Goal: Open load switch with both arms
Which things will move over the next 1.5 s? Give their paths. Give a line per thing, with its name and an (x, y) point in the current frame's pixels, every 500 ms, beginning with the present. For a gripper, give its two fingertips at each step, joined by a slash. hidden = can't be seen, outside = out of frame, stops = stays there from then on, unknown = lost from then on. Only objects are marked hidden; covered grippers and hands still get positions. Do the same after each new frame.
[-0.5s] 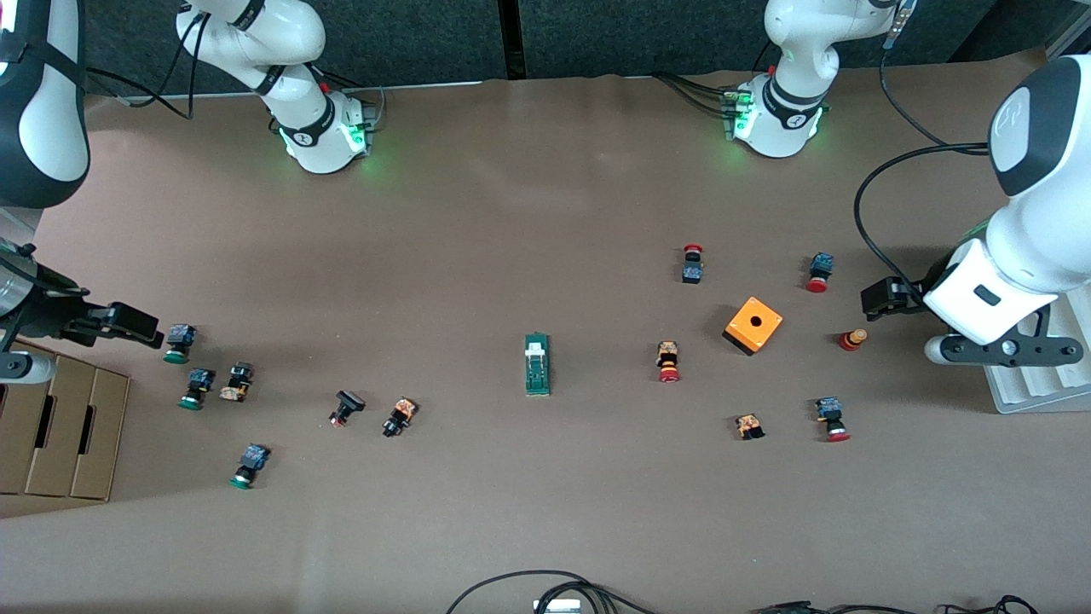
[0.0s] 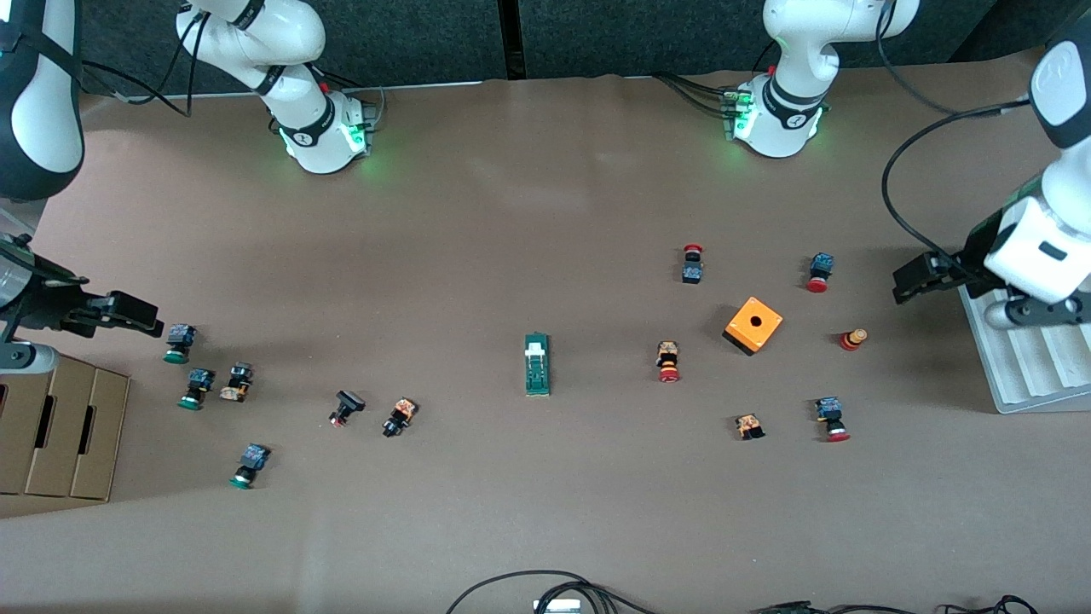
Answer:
robot's right gripper: (97, 333)/(159, 333) (80, 316)/(144, 316) (85, 310)/(149, 309) (93, 310)/(157, 308)

